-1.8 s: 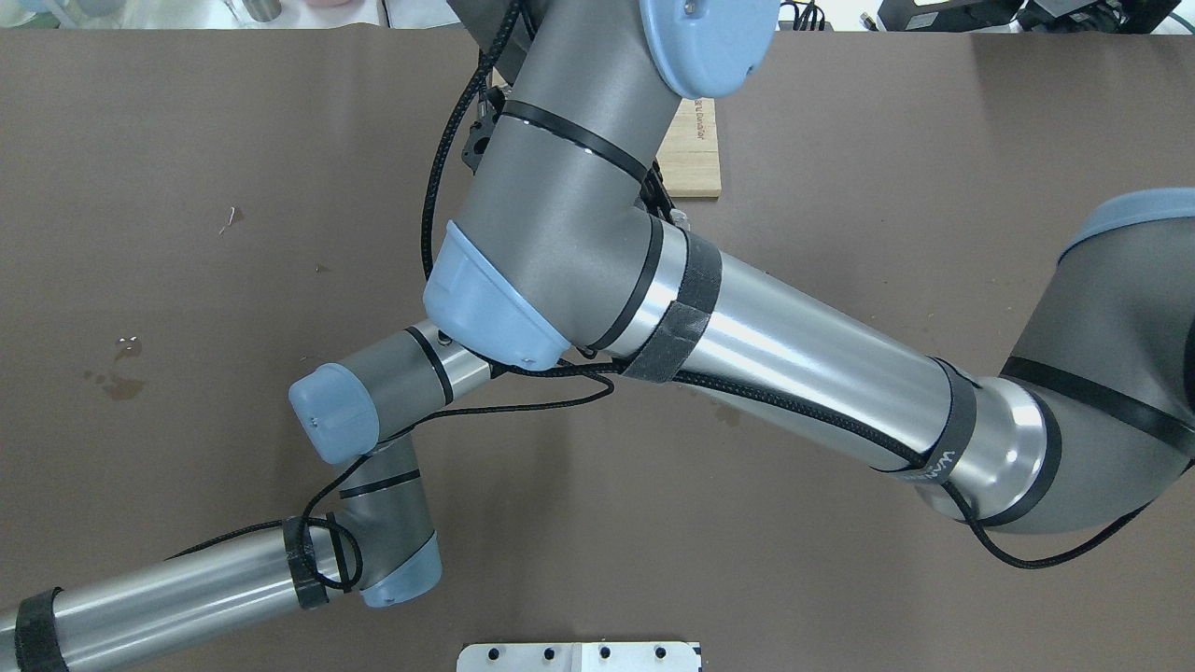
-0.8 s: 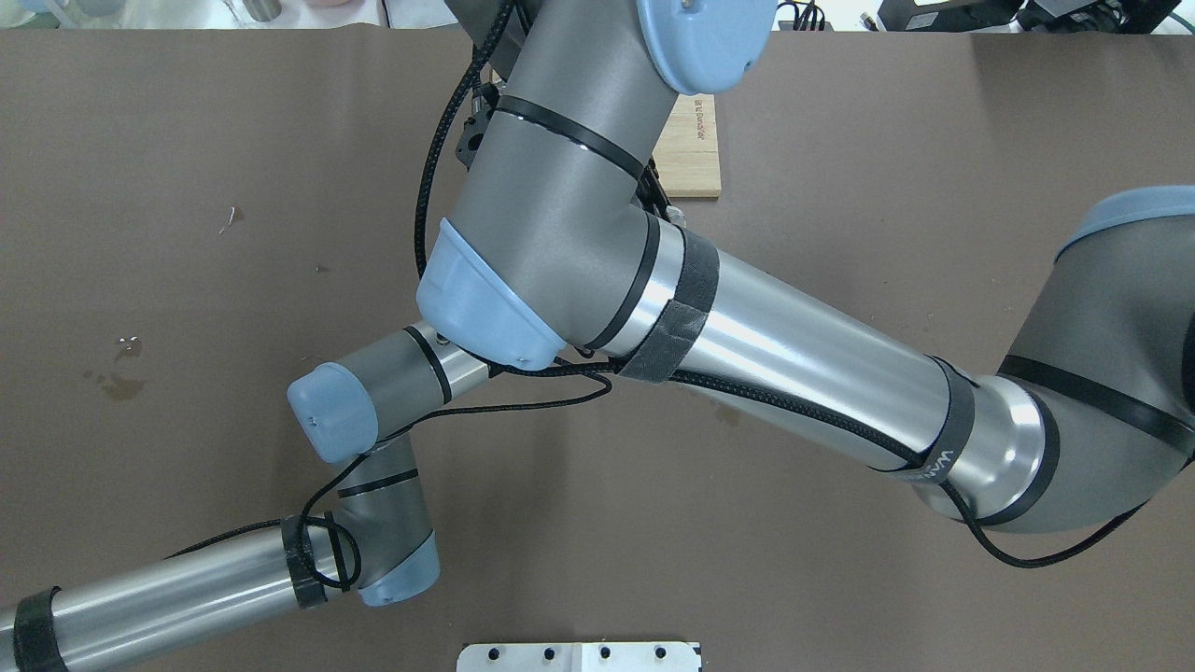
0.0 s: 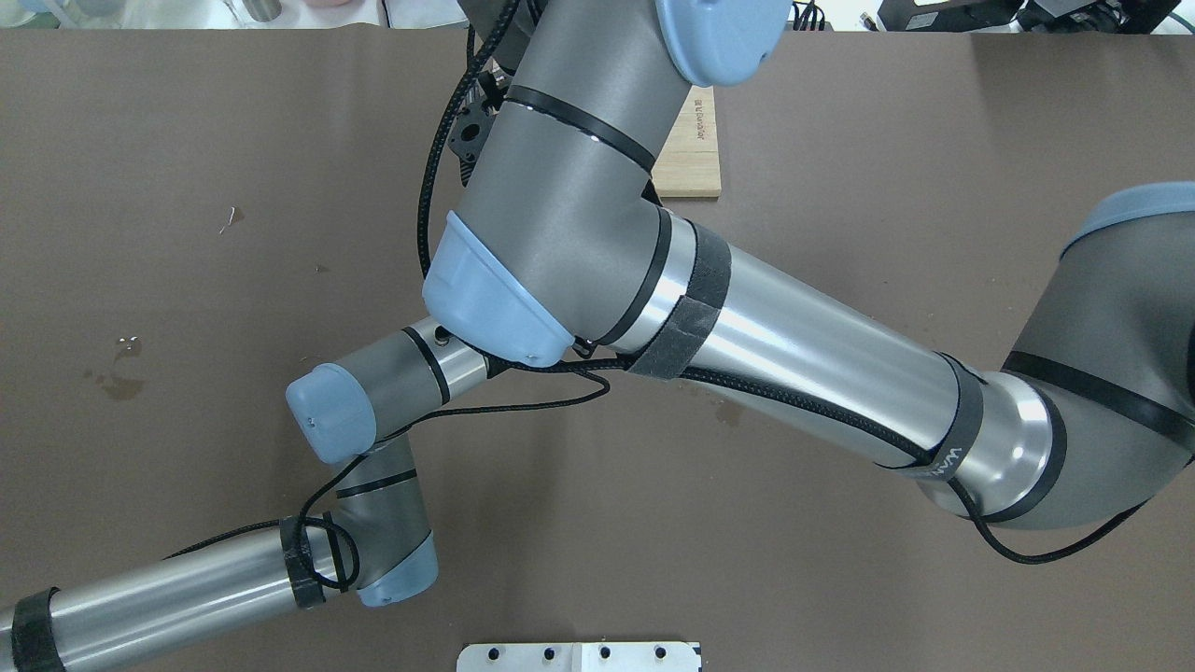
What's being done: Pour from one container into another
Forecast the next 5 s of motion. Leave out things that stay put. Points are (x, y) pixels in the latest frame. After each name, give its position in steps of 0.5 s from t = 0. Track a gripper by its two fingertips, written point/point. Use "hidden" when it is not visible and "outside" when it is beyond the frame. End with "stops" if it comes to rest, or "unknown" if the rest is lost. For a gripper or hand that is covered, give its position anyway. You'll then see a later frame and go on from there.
steel jigger: hidden hidden hidden (550, 222) (474, 171) (396, 123) (308, 114) (271, 107) (230, 101) (199, 117) (191, 157)
small clear glass cup: hidden hidden hidden (787, 194) (848, 195) (906, 196) (909, 194) (915, 203) (926, 217) (946, 239) (943, 245)
robot's left gripper: (622, 256)/(633, 270) (621, 255)/(633, 270) (619, 253)/(630, 267) (571, 222)/(583, 236) (475, 137)/(488, 150) (405, 109)/(419, 121) (332, 106)/(347, 118) (289, 91)/(304, 101) (243, 89)/(259, 95) (219, 102)/(236, 104) (196, 143)/(213, 141)
robot's right gripper: (664, 256)/(653, 217) (671, 243)/(660, 203) (740, 240)/(728, 199) (817, 235)/(805, 193) (875, 223)/(864, 183) (913, 237)/(900, 198) (904, 232)/(895, 194) (903, 238)/(898, 202) (912, 247)/(909, 213) (939, 272)/(935, 238) (934, 269)/(932, 236)

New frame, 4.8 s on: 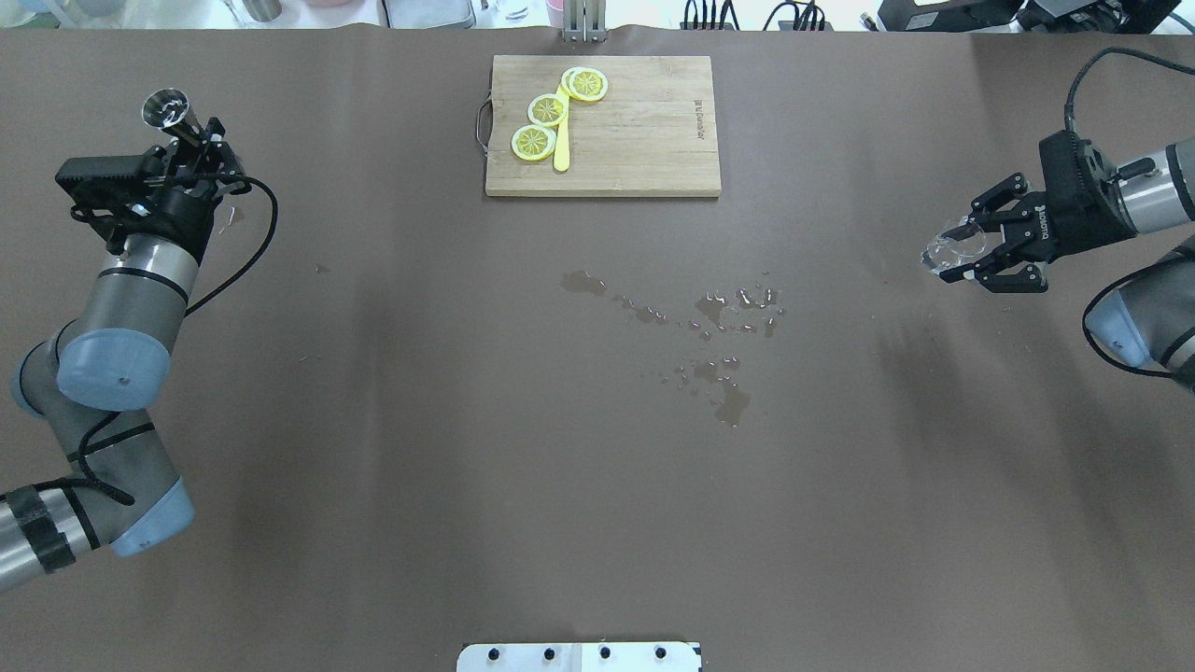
steel jigger: (192, 140) (192, 182) (200, 219) (202, 230) (207, 247) (209, 254) (213, 258) (216, 266) stops
small clear glass cup: (954, 248) (919, 245) (862, 267) (843, 277) (817, 297) (807, 305) stops
robot's left gripper: (201, 125)/(219, 124) (199, 170)/(215, 167) (205, 206)/(221, 201) (217, 229)/(232, 224) (210, 239)/(226, 235) (206, 241)/(222, 237) (205, 241)/(224, 236) (198, 246)/(230, 237) (187, 256)/(249, 239) (194, 272)/(264, 255) (169, 286)/(242, 270)
robot's right gripper: (941, 275)/(938, 241) (907, 268)/(907, 235) (848, 289)/(847, 256) (815, 297)/(815, 265) (806, 315)/(804, 283) (803, 325)/(802, 293) (805, 327)/(803, 295) (806, 331)/(803, 289) (811, 339)/(807, 279) (811, 338)/(807, 278) (817, 328)/(812, 267)

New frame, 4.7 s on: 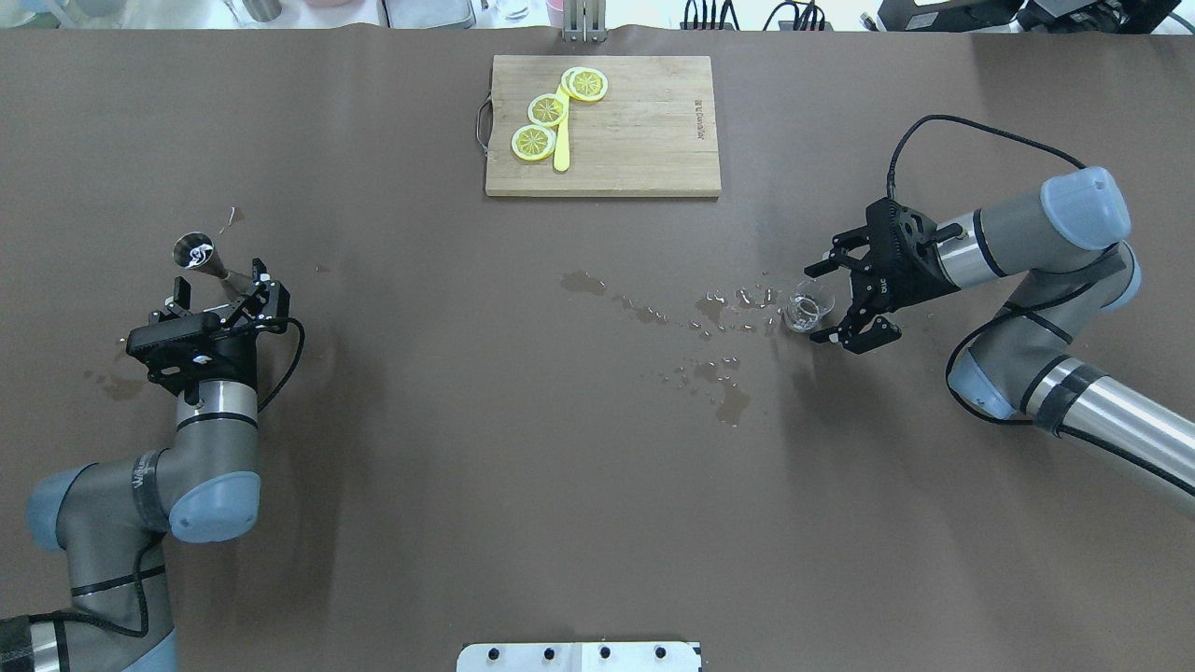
robot's left gripper: (188, 278)/(259, 262) (154, 287)/(228, 271) (84, 291)/(165, 275) (100, 267)/(190, 256) (197, 224)/(289, 232) (215, 134)/(300, 151) (126, 98)/(209, 104) (6, 123)/(86, 109) outside outside outside
robot's right gripper: (812, 336)/(807, 276) (822, 321)/(817, 261) (826, 306)/(821, 245) (822, 281)/(820, 220) (833, 210)/(842, 155) (869, 167)/(883, 112) (913, 143)/(926, 85) (982, 127)/(1008, 74) (1060, 104)/(1098, 56) (1141, 98)/(1191, 62) outside

